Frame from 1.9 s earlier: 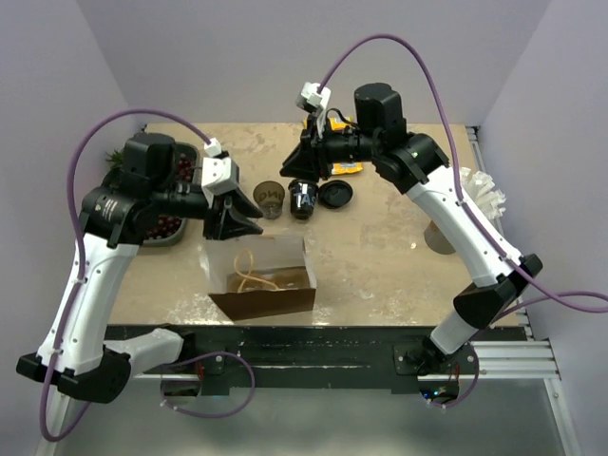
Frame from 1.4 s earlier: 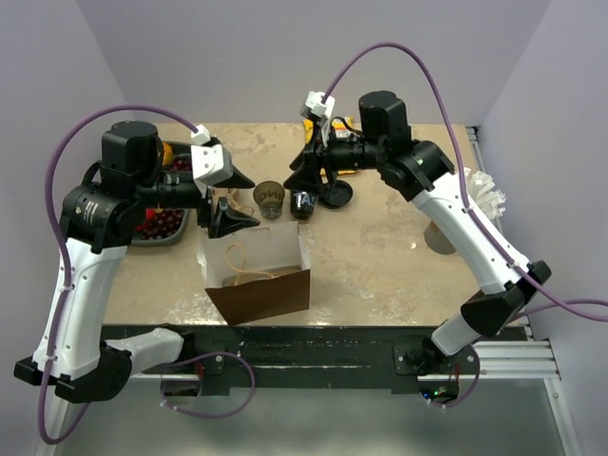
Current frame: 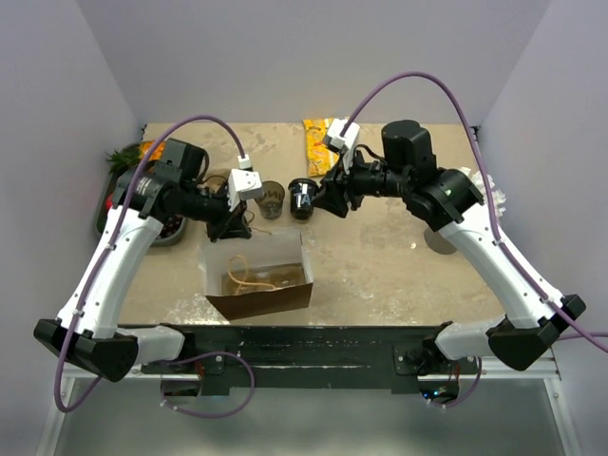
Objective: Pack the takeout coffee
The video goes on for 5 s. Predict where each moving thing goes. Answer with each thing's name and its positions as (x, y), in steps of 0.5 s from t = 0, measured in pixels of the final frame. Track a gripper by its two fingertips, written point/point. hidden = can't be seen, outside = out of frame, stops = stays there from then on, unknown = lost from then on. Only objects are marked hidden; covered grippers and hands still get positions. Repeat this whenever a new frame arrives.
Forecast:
black lidded coffee cup: (302, 199) (302, 199) (302, 199) (302, 199) (303, 199) (303, 199) (310, 203) (319, 209) (330, 218) (332, 221) (338, 229)
brown paper bag: (258, 274) (257, 274) (256, 275) (254, 270) (253, 254) stops
robot's left gripper: (252, 234)/(252, 234) (249, 249)/(249, 250) (250, 263)/(250, 264) (249, 236)/(255, 255) (239, 174)/(254, 201) (241, 161)/(257, 185) (238, 153)/(255, 177) (235, 151)/(253, 175) (235, 150)/(253, 175) (237, 152)/(254, 176) (240, 157)/(257, 180)
robot's right gripper: (312, 201)/(320, 182) (318, 195)/(329, 178) (320, 206)/(331, 189) (304, 194)/(314, 180) (299, 183)/(312, 171) (297, 183)/(307, 171) (299, 191)/(306, 182) (309, 196)/(311, 191) (320, 212)/(321, 205) (326, 226)/(326, 219) (330, 235)/(332, 220)

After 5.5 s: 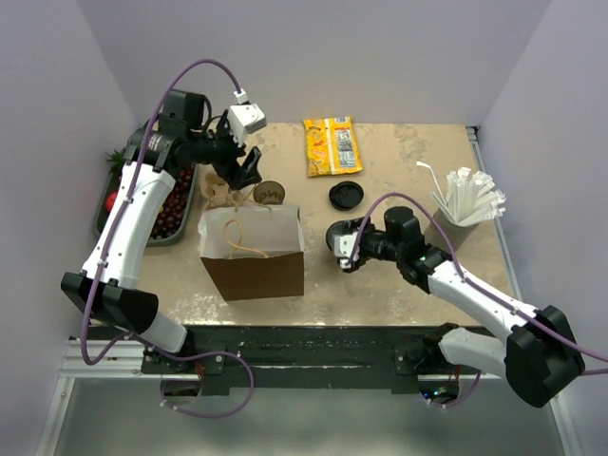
black lidded coffee cup: (343, 237) (335, 263) (336, 277) (348, 280) (372, 280) (394, 278) (410, 277) (423, 274) (434, 271) (443, 268) (443, 274)
robot's left gripper: (246, 154)/(262, 178) (248, 144)/(264, 170) (243, 153)/(260, 178) (241, 154)/(259, 178) (242, 152)/(260, 176) (245, 146)/(263, 171) (252, 145)/(268, 171) (254, 150)/(269, 174) (312, 135)/(326, 171) (415, 233)/(427, 262) (448, 235)/(472, 257)
robot's right gripper: (335, 249)/(336, 224) (330, 234)/(334, 208) (330, 280)/(328, 255) (334, 287)/(334, 269) (339, 278)/(339, 275) (371, 268)/(375, 246) (414, 300)/(410, 276) (415, 283)/(409, 260) (402, 227)/(421, 204) (513, 125)/(553, 126) (506, 183)/(542, 184)

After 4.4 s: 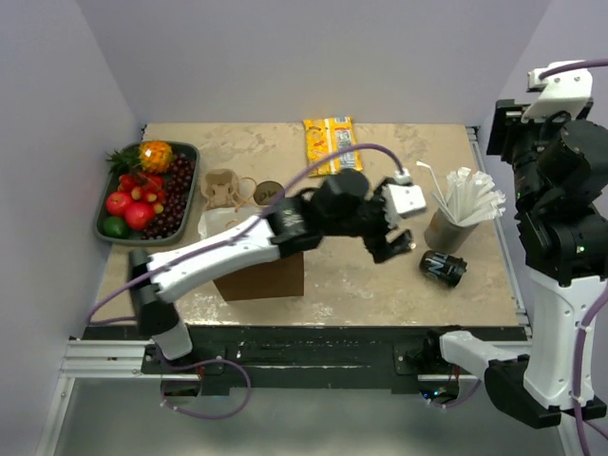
black lidded coffee cup: (443, 268) (442, 271) (451, 288) (467, 315) (470, 315) (471, 315) (469, 315) (465, 313) (456, 300) (436, 268) (419, 266)
robot's left gripper: (401, 215)/(411, 247) (442, 235)/(465, 258) (446, 259)/(471, 281) (437, 259)/(460, 282) (418, 249)/(431, 279) (389, 233)/(390, 269) (369, 213)/(369, 248) (366, 210)/(367, 241) (369, 206)/(369, 238) (372, 202)/(373, 233) (391, 233)/(393, 262)
robot's right gripper: (506, 115)/(548, 113) (510, 167)/(547, 169) (501, 211)/(533, 209) (494, 212)/(526, 210) (486, 273)/(515, 265) (473, 289)/(482, 263) (476, 319)/(478, 292) (480, 327)/(486, 300) (476, 316)/(482, 292) (439, 267)/(450, 246) (435, 277)/(446, 260)

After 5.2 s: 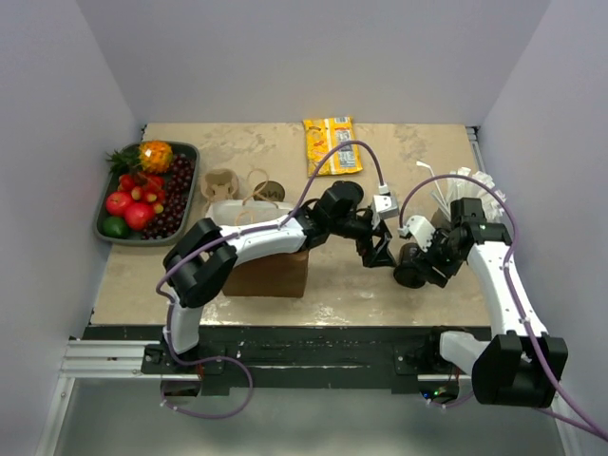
black lidded coffee cup: (411, 266) (402, 264) (400, 263) (403, 264) (410, 266) (417, 269) (417, 267) (406, 251) (376, 225) (360, 231) (358, 239)
brown paper bag: (258, 249) (259, 246) (249, 248) (235, 248) (204, 246) (196, 245) stops
robot's left gripper: (392, 238)/(397, 264) (393, 226)/(402, 251) (397, 215)/(411, 250) (335, 238)/(347, 270) (285, 242)/(297, 272) (362, 248)/(375, 274) (390, 256)/(401, 279) (374, 261)/(382, 283) (335, 230)/(339, 269) (344, 208)/(342, 248) (351, 220)/(346, 258)
robot's right gripper: (429, 281)/(439, 262) (419, 278)/(430, 258) (414, 267)/(428, 247) (416, 271)/(431, 251) (415, 274)/(428, 253) (422, 281)/(434, 263) (428, 277)/(434, 269) (420, 265)/(424, 260) (390, 227)/(393, 224) (370, 240)/(373, 242) (366, 249)/(368, 253)

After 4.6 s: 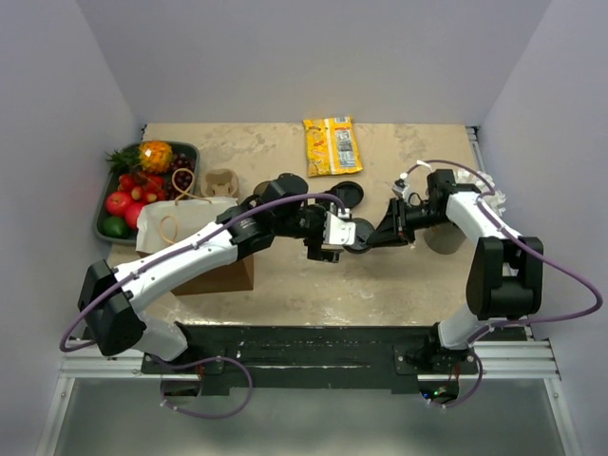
black lidded coffee cup: (357, 236) (358, 240) (359, 244) (359, 247) (358, 247) (358, 247) (358, 247) (358, 247) (359, 248) stops
robot's left gripper: (347, 210)/(344, 249) (354, 222)/(351, 258) (355, 221)/(357, 256) (355, 229)/(357, 262) (365, 219)/(366, 251) (364, 220)/(364, 251) (362, 214)/(362, 244) (360, 222)/(359, 252) (359, 228)/(358, 257) (361, 229)/(360, 257) (366, 230)/(366, 259)
robot's right gripper: (369, 241)/(371, 244) (366, 251)/(368, 255) (365, 249)/(371, 258) (368, 226)/(382, 234) (376, 214)/(394, 211) (384, 190)/(407, 181) (386, 183)/(411, 178) (386, 178)/(411, 174) stops

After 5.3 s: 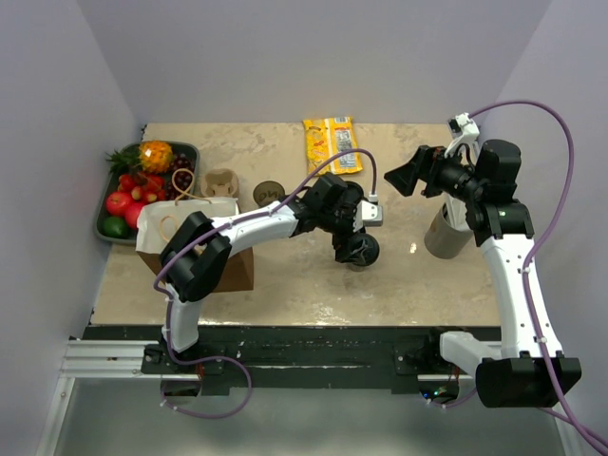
black lidded coffee cup: (362, 252) (362, 251) (358, 239) (259, 150) (172, 127) (147, 125) (162, 118) (194, 142) (228, 169) (264, 197) (287, 217)
brown paper bag: (196, 245) (196, 245) (196, 245) (196, 245) (196, 245) (196, 245) (195, 244) (232, 240) (256, 239) (274, 237) (287, 235)
robot's left gripper: (365, 233)/(365, 261) (364, 233)/(364, 260) (360, 219)/(360, 247) (255, 118)/(272, 154) (136, 113)/(180, 142) (115, 105)/(163, 128) (137, 99)/(180, 125) (171, 104)/(206, 140) (221, 171)/(235, 215) (270, 191)/(272, 233) (287, 194)/(288, 236)
robot's right gripper: (386, 174)/(411, 170) (386, 173)/(411, 170) (386, 173)/(411, 170) (372, 156)/(395, 150) (264, 172)/(280, 155) (214, 202)/(226, 181) (216, 198)/(220, 190) (243, 200)/(243, 199) (296, 222)/(296, 221) (311, 218)/(311, 218) (307, 199)/(307, 199)

